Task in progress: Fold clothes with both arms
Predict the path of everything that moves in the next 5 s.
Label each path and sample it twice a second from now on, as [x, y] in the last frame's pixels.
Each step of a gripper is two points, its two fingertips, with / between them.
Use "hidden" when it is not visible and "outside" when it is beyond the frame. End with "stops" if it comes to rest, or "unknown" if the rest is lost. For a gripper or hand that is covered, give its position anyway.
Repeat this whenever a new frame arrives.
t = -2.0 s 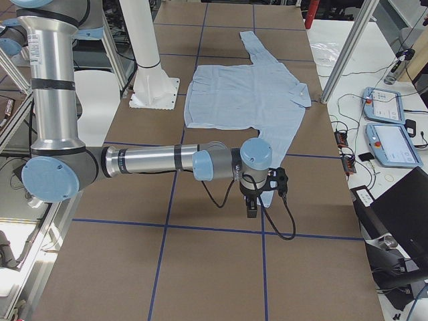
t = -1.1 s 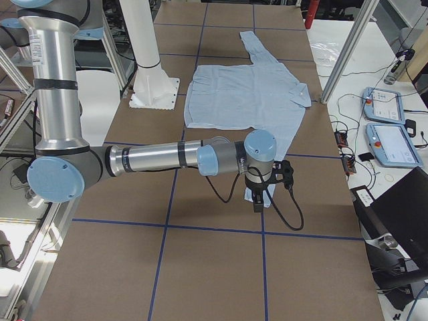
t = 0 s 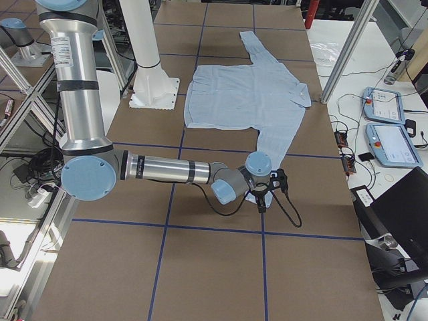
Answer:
robot's right gripper: [256, 188]/[261, 208] [252, 189]/[256, 206] [250, 189]/[254, 204] [253, 193]/[254, 197] [255, 192]/[255, 192] [254, 192]/[255, 194] [252, 186]/[256, 200] [251, 191]/[254, 203] [252, 196]/[252, 200] [256, 186]/[256, 187] [268, 141]/[268, 142]

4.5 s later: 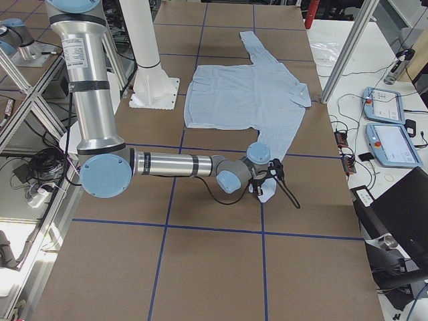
light blue long-sleeved shirt: [250, 104] [249, 101] [248, 97] [247, 94] stops
robot's left gripper: outside outside outside outside outside outside outside outside/[249, 0] [246, 8]/[246, 13] [242, 23]/[244, 28] [241, 27]/[243, 32]
robot's right gripper: [255, 188]/[255, 188] [267, 145]/[267, 146] [274, 88]/[274, 89] [271, 69]/[271, 69] [266, 71]/[267, 71] [262, 68]/[262, 69] [258, 56]/[263, 66] [256, 57]/[260, 67] [254, 72]/[258, 84] [252, 78]/[256, 91] [252, 78]/[256, 91]

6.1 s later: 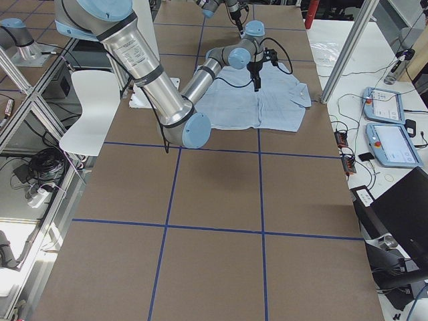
robot's left gripper: [240, 31]/[242, 34] [240, 32]/[241, 35] [241, 33]/[241, 33] [245, 28]/[245, 28] [261, 27]/[261, 27] [273, 35]/[274, 36] [267, 53]/[267, 53] [259, 83]/[259, 83] [250, 100]/[255, 103] [251, 93]/[260, 97] [240, 69]/[246, 75]
robot's right gripper: [252, 79]/[256, 91] [252, 80]/[256, 92] [253, 80]/[256, 92] [249, 85]/[253, 98] [245, 93]/[248, 106] [240, 99]/[243, 113] [239, 101]/[242, 115] [239, 102]/[242, 115] [239, 102]/[241, 116] [236, 108]/[238, 121] [229, 106]/[230, 120]

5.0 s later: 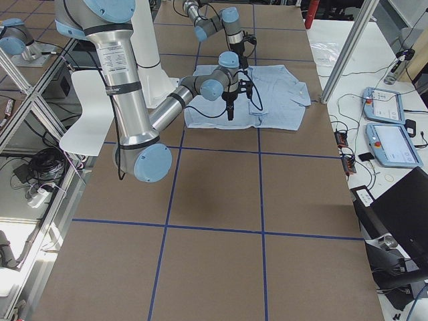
robot's left gripper: [240, 69]/[245, 74] [229, 52]/[232, 57] [227, 50]/[230, 56] [226, 51]/[229, 56] [225, 51]/[228, 56] [225, 51]/[228, 56] [225, 51]/[228, 56] [224, 51]/[227, 57] [206, 59]/[209, 66] [198, 62]/[200, 69] [199, 62]/[201, 70]
robot's right gripper: [229, 106]/[230, 120] [215, 108]/[216, 121] [203, 113]/[203, 125] [200, 118]/[199, 129] [197, 122]/[197, 130] [194, 123]/[194, 129] [193, 125]/[193, 129] [193, 123]/[193, 123] [194, 119]/[194, 119] stops

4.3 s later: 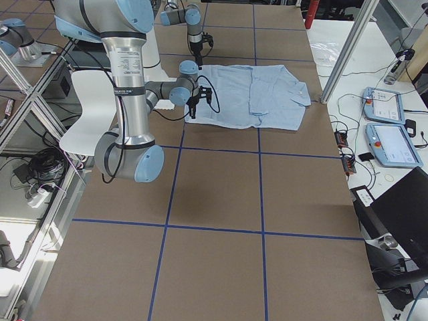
robot's left gripper: [198, 62]/[201, 70] [199, 62]/[201, 69] [199, 65]/[201, 72] [199, 64]/[201, 70] [199, 64]/[201, 70] [199, 65]/[201, 70] [200, 67]/[200, 69] [200, 66]/[200, 66] [201, 61]/[201, 61] [207, 57]/[207, 57] [211, 54]/[211, 54]
robot's right gripper: [194, 118]/[194, 118] [194, 118]/[194, 118] [194, 118]/[194, 118] [195, 118]/[195, 118] [195, 118]/[195, 118] [195, 118]/[195, 118] [195, 118]/[195, 118] [196, 118]/[196, 118] [201, 115]/[201, 115] [206, 114]/[206, 114] [210, 111]/[210, 111]

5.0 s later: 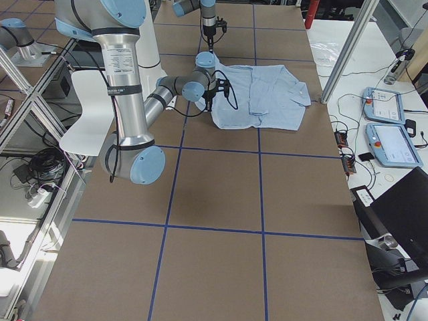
light blue long-sleeved shirt: [251, 94] [253, 94] [254, 94] [256, 94] [259, 94] [262, 94] [265, 94] [269, 94] [271, 94] stops
robot's left gripper: [211, 54]/[211, 54] [212, 53]/[212, 53] [211, 53]/[211, 53] [211, 52]/[211, 52] [215, 50]/[215, 50] [229, 46]/[229, 46] [244, 44]/[244, 44] [256, 48]/[256, 48] [268, 53]/[268, 53] [272, 56]/[272, 57] [273, 57]/[273, 57]
robot's right gripper: [210, 111]/[210, 111] [212, 111]/[212, 111] [214, 111]/[214, 111] [216, 110]/[216, 110] [223, 103]/[223, 103] [241, 98]/[241, 98] [259, 100]/[259, 100] [274, 102]/[274, 102] [283, 107]/[283, 107] [284, 114]/[284, 114] [285, 114]/[285, 115]

